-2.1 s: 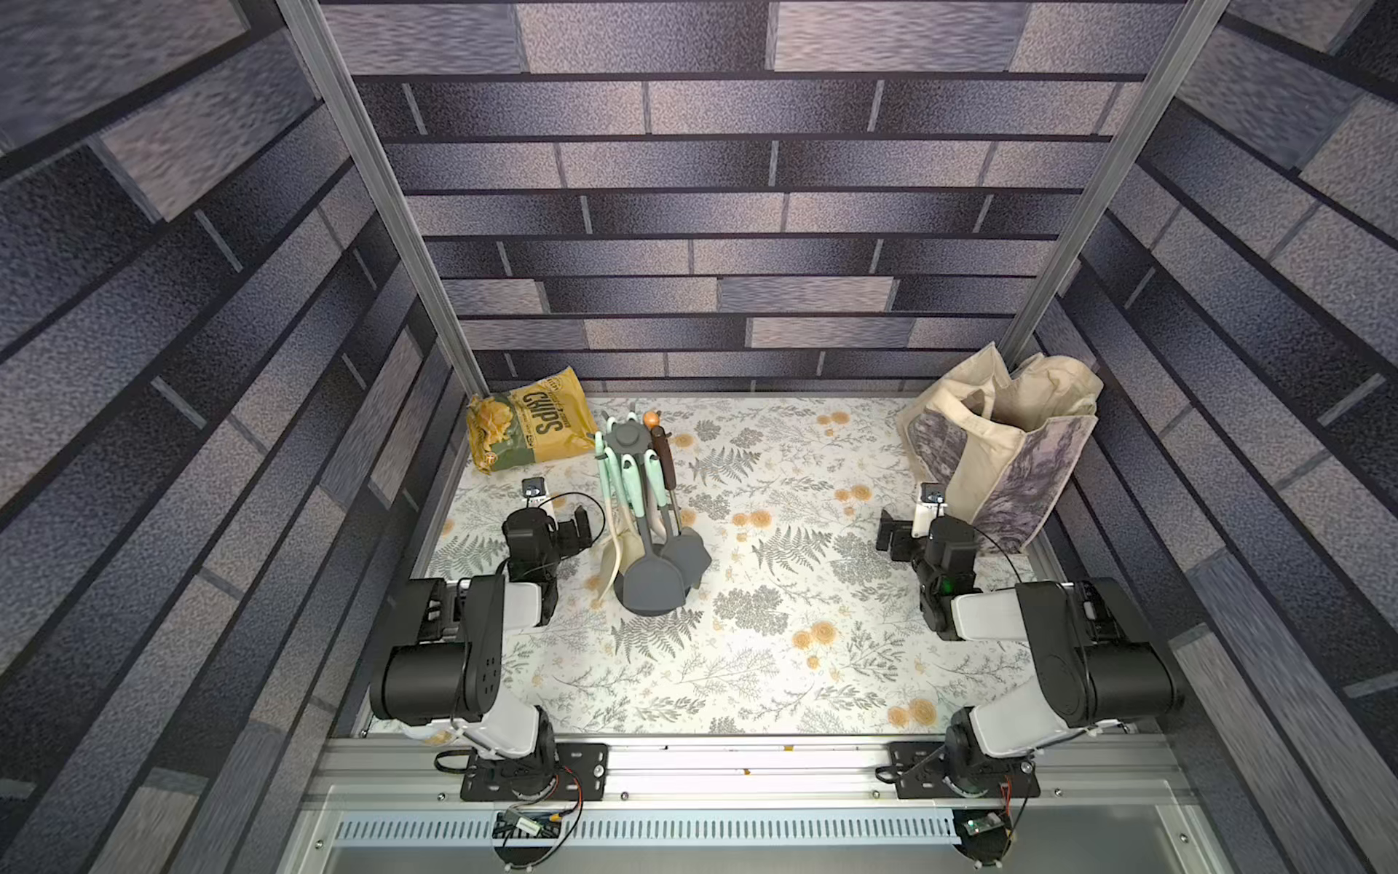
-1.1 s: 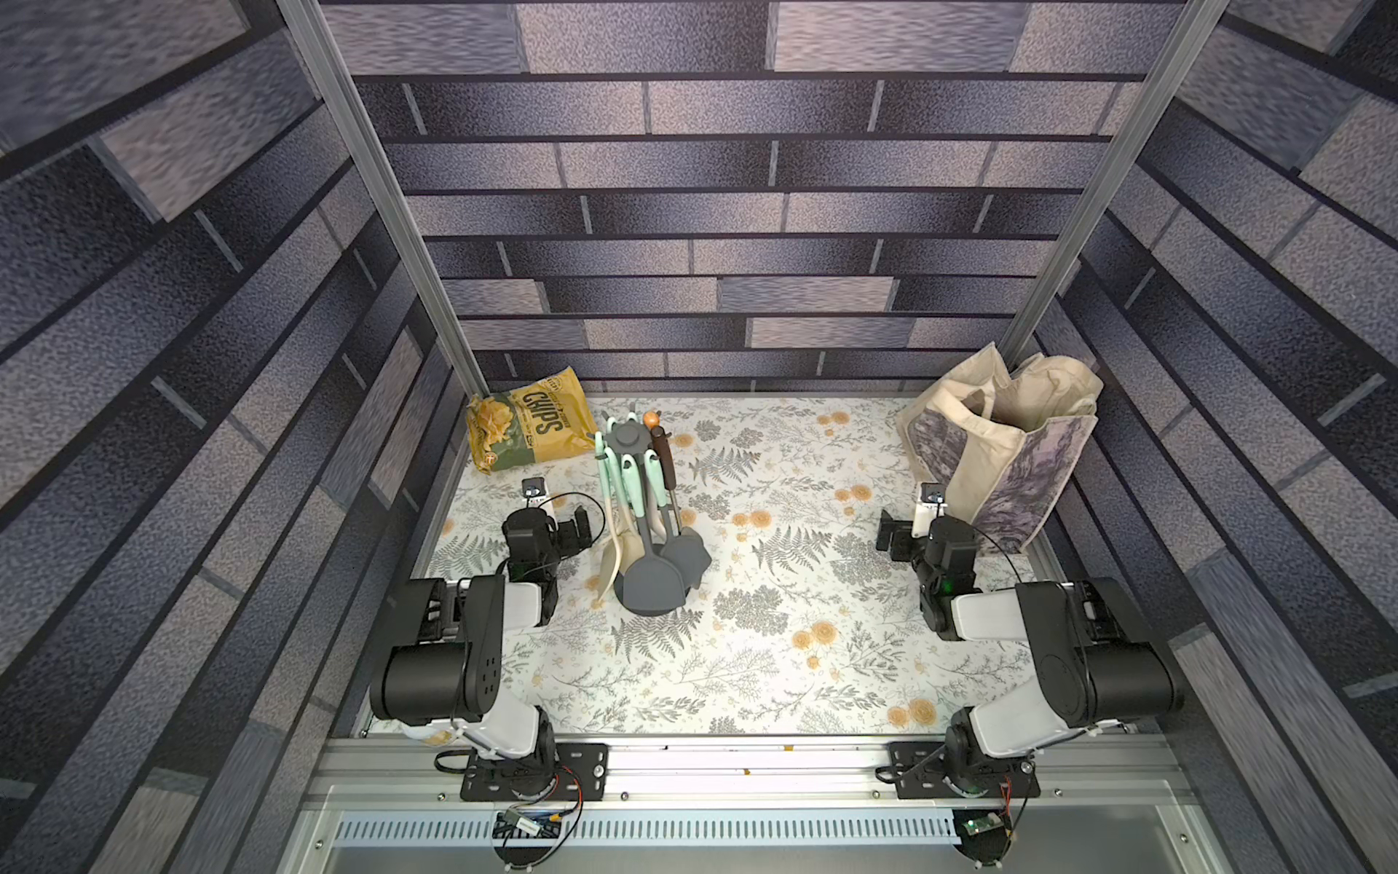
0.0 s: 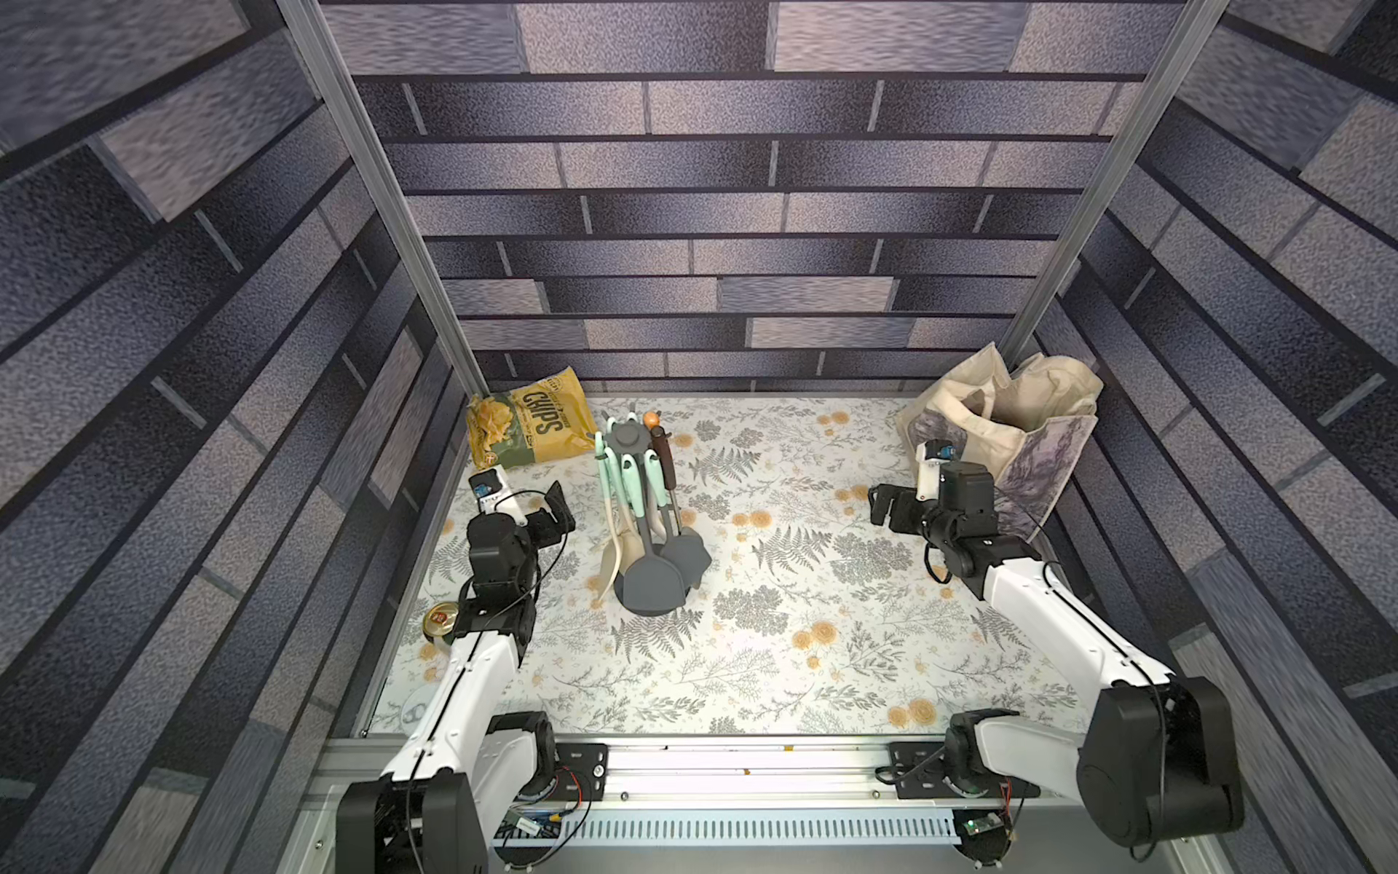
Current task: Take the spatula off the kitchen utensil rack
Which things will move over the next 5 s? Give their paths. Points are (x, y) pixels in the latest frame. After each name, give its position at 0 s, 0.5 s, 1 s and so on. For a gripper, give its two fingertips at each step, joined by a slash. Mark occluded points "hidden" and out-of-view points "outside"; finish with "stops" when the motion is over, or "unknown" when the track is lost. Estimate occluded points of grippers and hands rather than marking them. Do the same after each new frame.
robot's left gripper: (504, 502)/(557, 485) (513, 516)/(567, 507) (539, 528)/(595, 532) (586, 509)/(638, 525) (590, 497)/(631, 511) (589, 488)/(619, 497) (602, 488)/(621, 494) (608, 488)/(622, 493) stops
robot's right gripper: (869, 493)/(918, 499) (845, 493)/(892, 494) (810, 487)/(854, 480) (771, 472)/(801, 459) (743, 470)/(770, 453) (717, 481)/(741, 461) (706, 484)/(728, 461) (702, 488)/(722, 464) (682, 495)/(700, 469) (668, 480)/(686, 456) (657, 481)/(671, 460)

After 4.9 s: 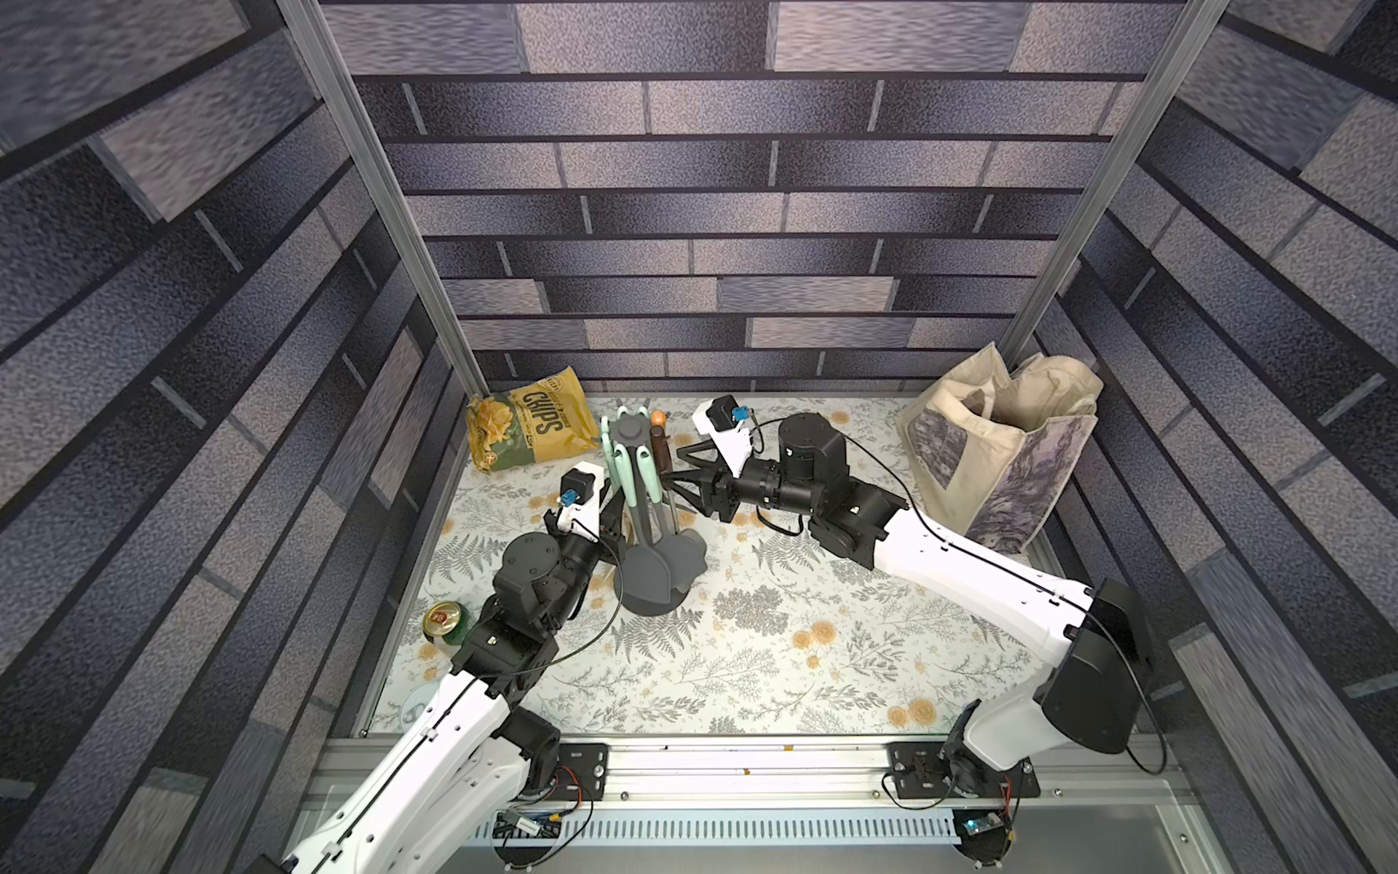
steel spatula with dark brown handle: (671, 485) (671, 490) (680, 509) (692, 519) (725, 518) (783, 507) (835, 499) (873, 504) (885, 525) (891, 548) (890, 561)
robot's right gripper: (660, 479)/(674, 457) (656, 482)/(663, 469) (663, 485)/(669, 475) (674, 486)/(680, 476) (708, 486)/(715, 477) (768, 468)/(778, 461) (823, 442)/(834, 437) (869, 456)/(880, 452) (876, 468)/(887, 465) (873, 471)/(883, 469) (863, 484)/(873, 482)

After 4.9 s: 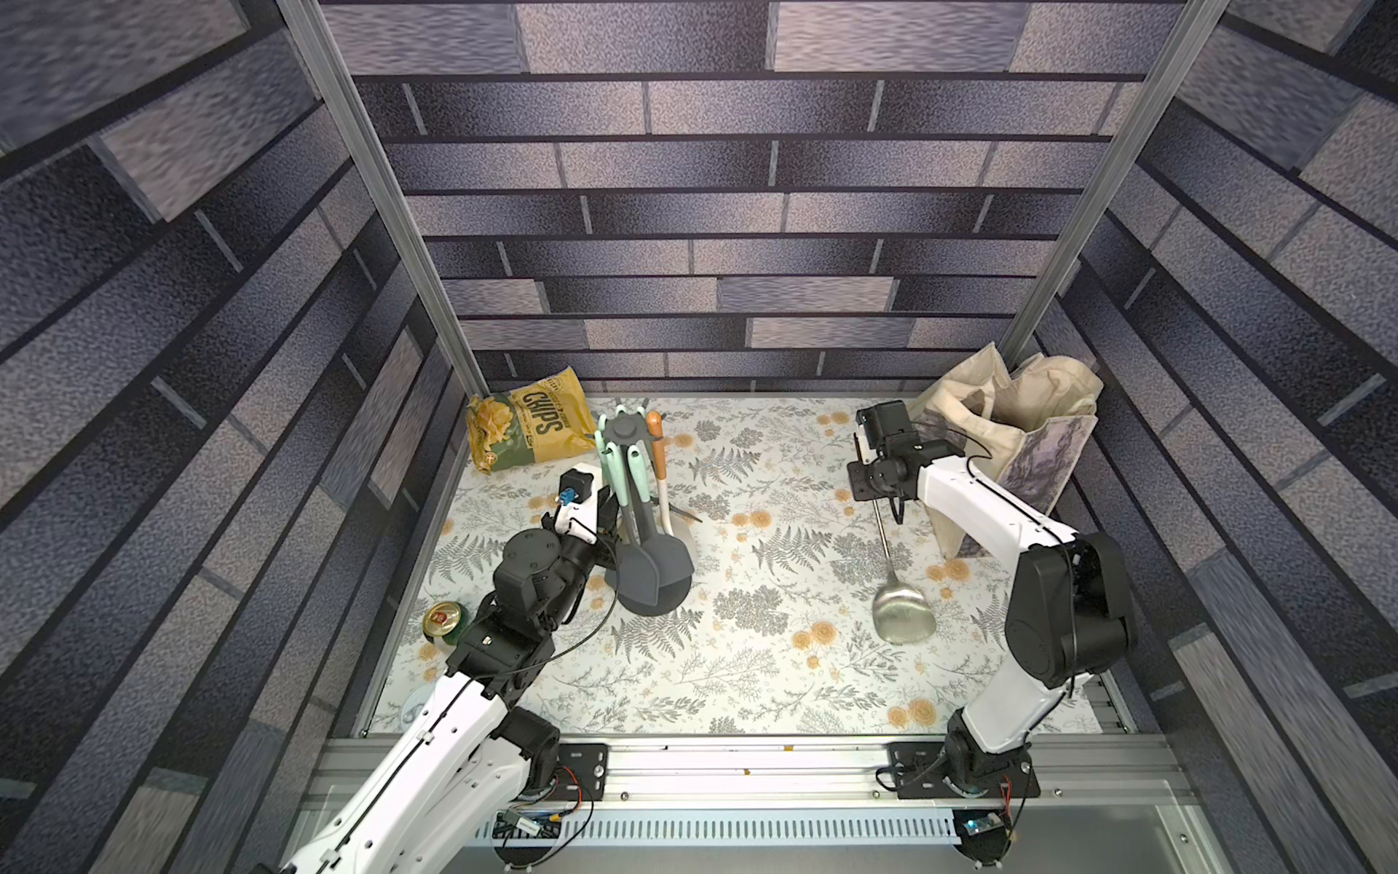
robot's right gripper: (866, 482)/(876, 480) (859, 497)/(868, 495) (864, 502)/(873, 500) (870, 510)/(879, 508) (876, 515)/(886, 513) (875, 507)/(897, 505) (856, 473)/(872, 473) (804, 468)/(816, 462) (767, 464)/(778, 455) (728, 478)/(737, 467) (694, 485)/(703, 470)

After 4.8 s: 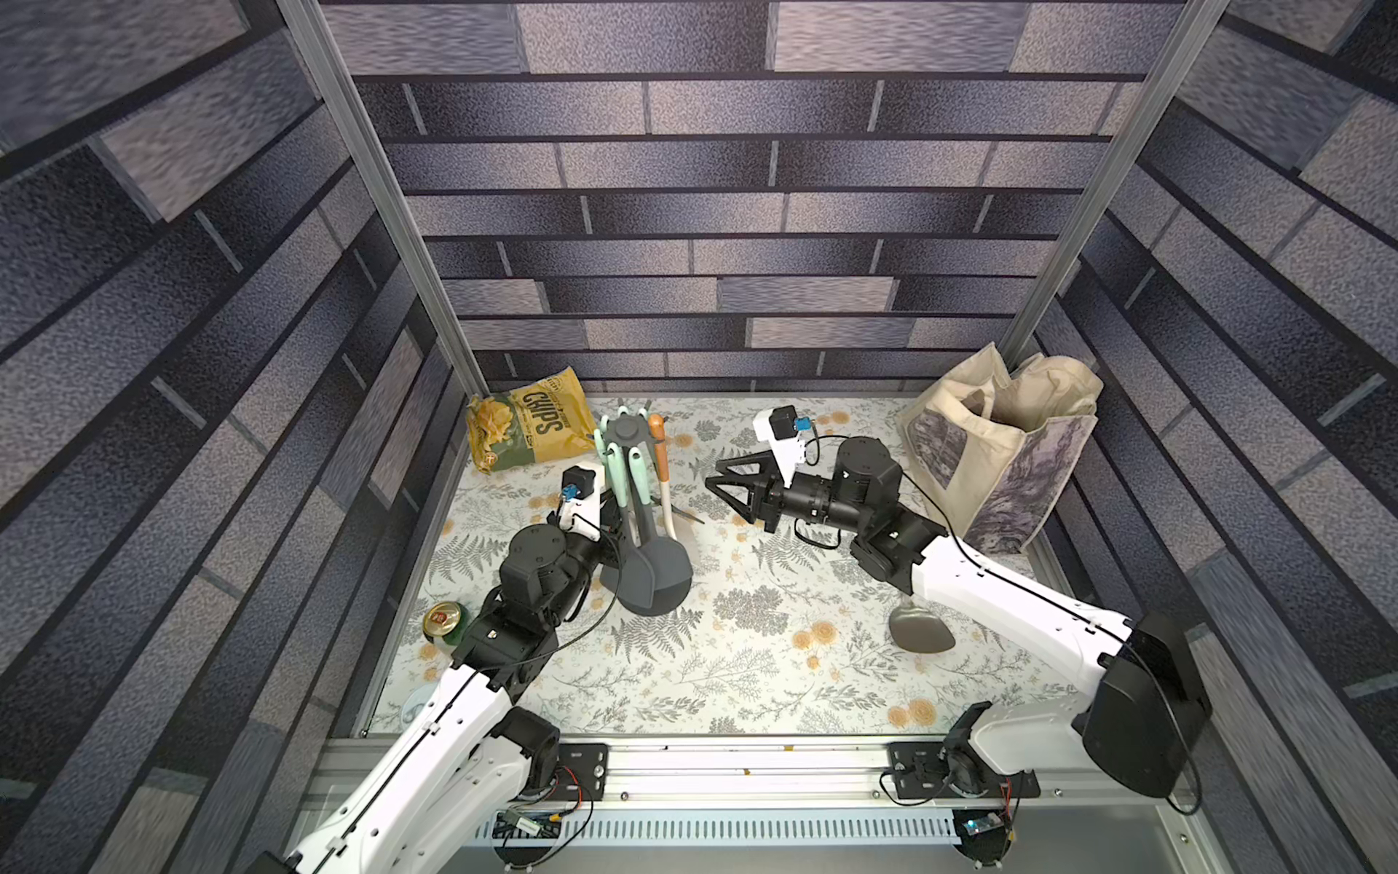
grey spatula with mint handle: (653, 527) (652, 527) (651, 527) (651, 527) (651, 527) (655, 532) (662, 542) (676, 542) (684, 552) (685, 570) (705, 565)
robot's right gripper: (704, 484)/(713, 469) (675, 490)/(684, 472) (659, 503)/(667, 484) (643, 499)/(651, 481) (634, 502)/(641, 484) (632, 505)/(633, 499) (641, 508)/(643, 503) (650, 512)/(651, 506) (655, 519)/(657, 513) (655, 540)/(655, 534) (672, 531)/(672, 526)

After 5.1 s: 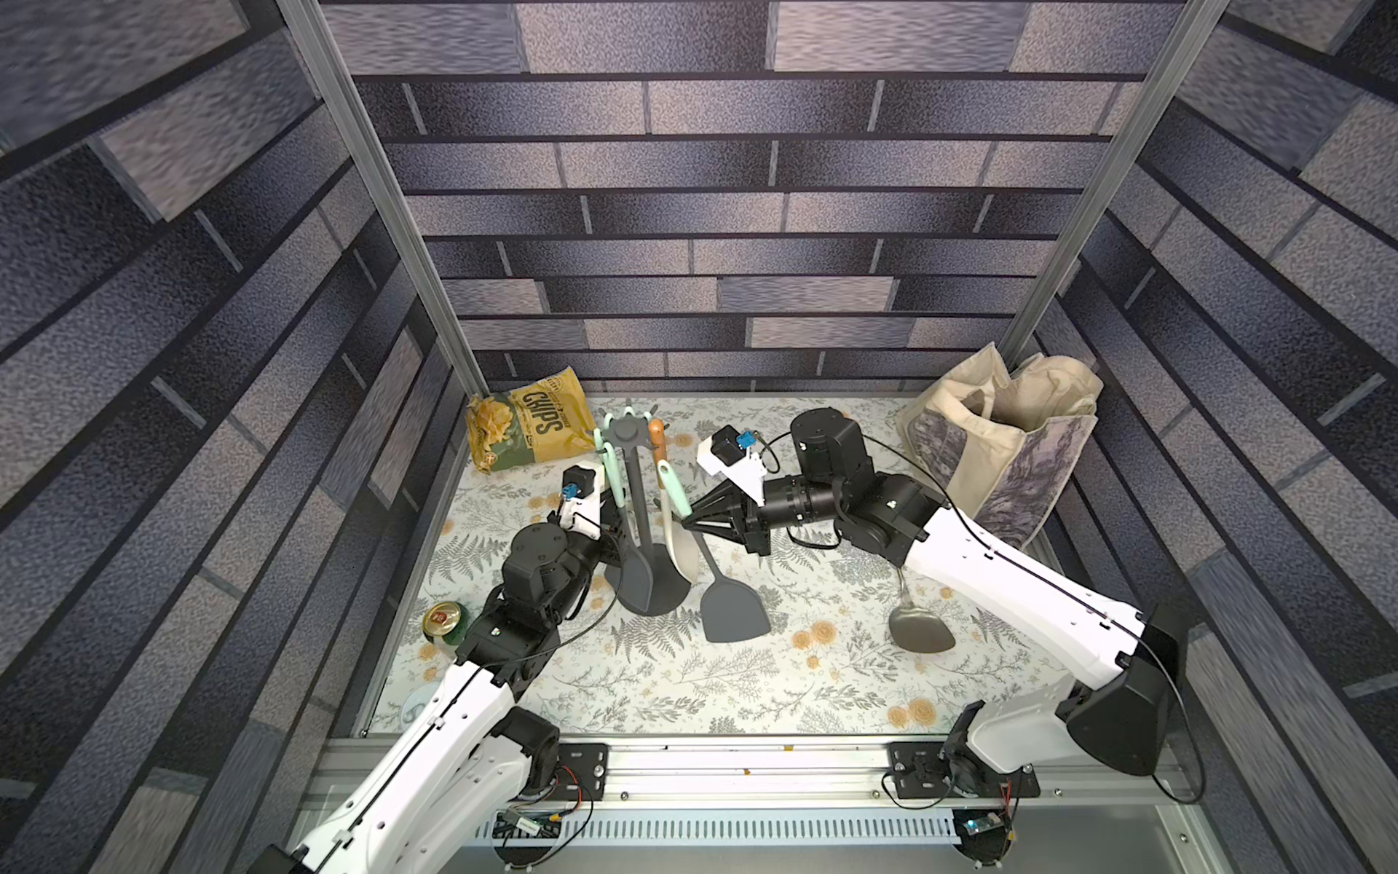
grey spatula with mint handle: (714, 562) (760, 543) (799, 533) (830, 529) (831, 540) (832, 551) (831, 555) (831, 560) (839, 563) stops
robot's right gripper: (685, 521)/(686, 516) (737, 496)/(739, 492) (785, 481)/(788, 478) (817, 480)/(821, 479) (818, 492)/(821, 491) (815, 499)/(818, 499) (817, 502)/(820, 504) (819, 519)/(823, 520) (823, 516)/(833, 520) (829, 512)/(840, 515) (822, 460)/(833, 459)

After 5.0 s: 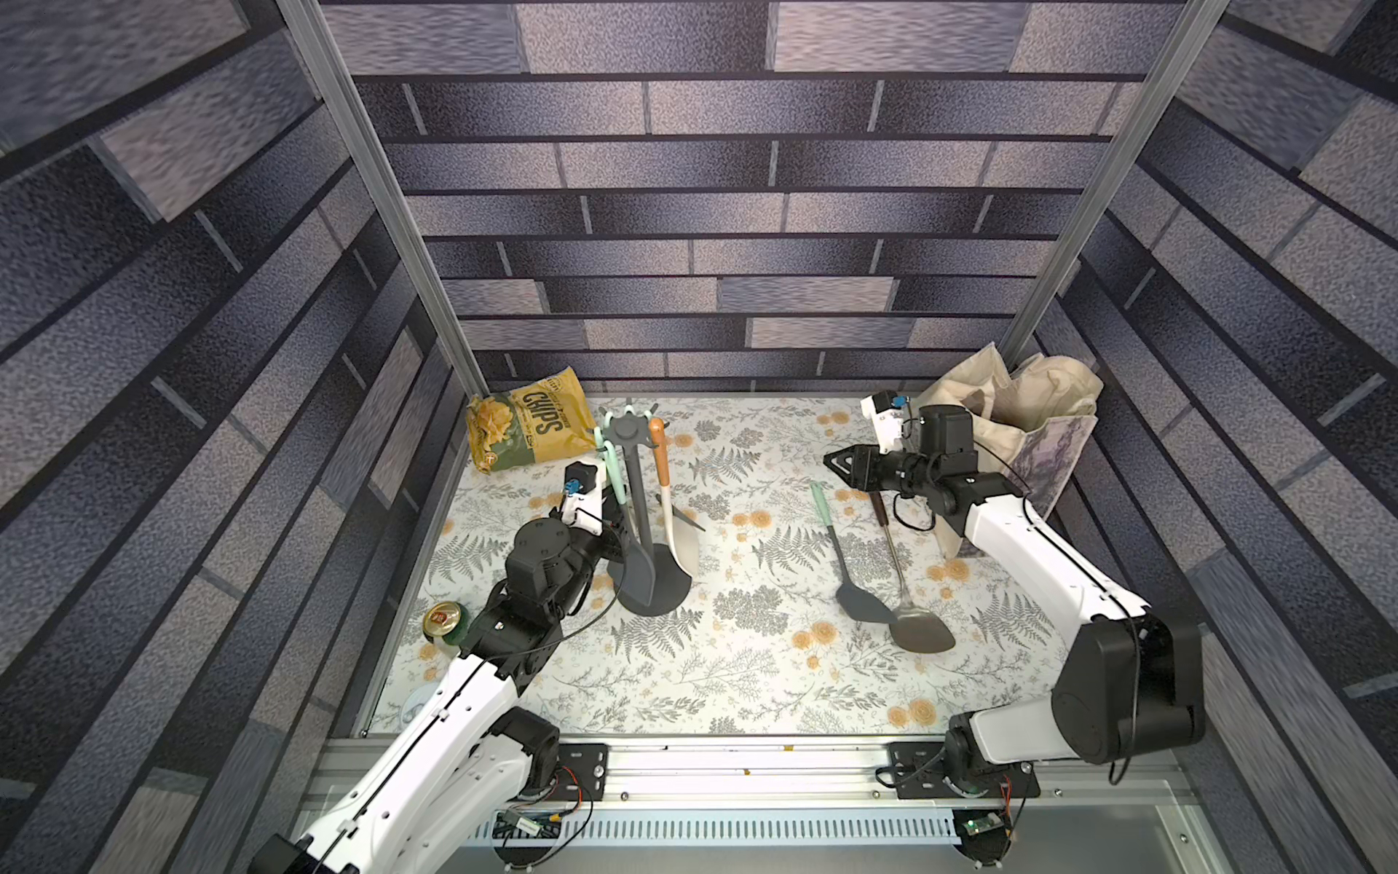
cream spatula with wooden handle: (668, 500) (668, 500) (668, 499) (668, 498) (674, 500) (677, 504) (673, 510) (670, 516) (674, 517) (688, 509) (701, 500)
robot's right gripper: (822, 460)/(834, 459) (775, 464)/(784, 457) (742, 468)/(751, 459) (711, 472)/(718, 461) (691, 469)/(699, 457) (673, 474)/(679, 459) (661, 482)/(668, 465) (650, 484)/(656, 471) (654, 483)/(657, 475) (669, 470)/(674, 462) (682, 463)/(688, 455)

